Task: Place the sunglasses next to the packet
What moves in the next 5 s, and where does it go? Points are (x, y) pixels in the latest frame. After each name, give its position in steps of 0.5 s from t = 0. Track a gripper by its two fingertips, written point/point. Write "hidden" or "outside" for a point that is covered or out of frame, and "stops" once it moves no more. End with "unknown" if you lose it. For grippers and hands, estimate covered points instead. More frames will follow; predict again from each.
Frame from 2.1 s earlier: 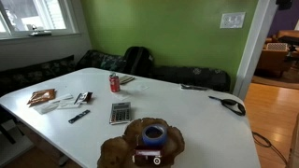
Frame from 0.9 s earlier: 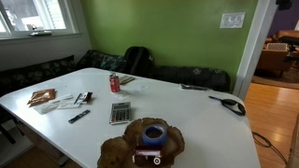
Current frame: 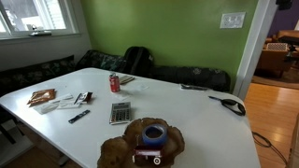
gripper: (283, 10)/(282, 4) (278, 11)/(285, 3) (273, 26)/(269, 33) (296, 54)/(282, 66) (297, 59)/(282, 70) (256, 60)/(243, 67) (255, 73)/(241, 78) (255, 72)/(241, 77) (254, 75)/(240, 80) (255, 86)/(241, 91) (250, 99)/(237, 103)

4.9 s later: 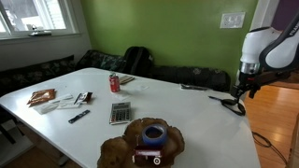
black sunglasses: (233, 107) (233, 107) (235, 107) (230, 104) (220, 98) (198, 91) (179, 87) (162, 85) (157, 81) (158, 77) (162, 75)
gripper: (251, 98)/(237, 102) (248, 102)/(237, 106) (243, 106)/(240, 107) (233, 108)/(231, 109) (222, 96)/(220, 97) (205, 89)/(204, 89) (168, 87)/(167, 88) (162, 86)/(161, 87) (160, 78)/(159, 79) (164, 76)/(163, 77) (168, 73)/(167, 74)

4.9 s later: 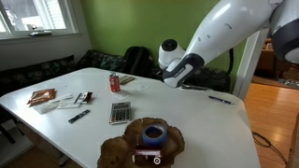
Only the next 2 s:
black sunglasses: (160, 75) (166, 75) (169, 77) (172, 79) (173, 81)
gripper: (166, 74)/(164, 75) (174, 73)/(172, 74) (174, 77)/(172, 77) (177, 79)/(175, 79) (180, 80)/(175, 82)

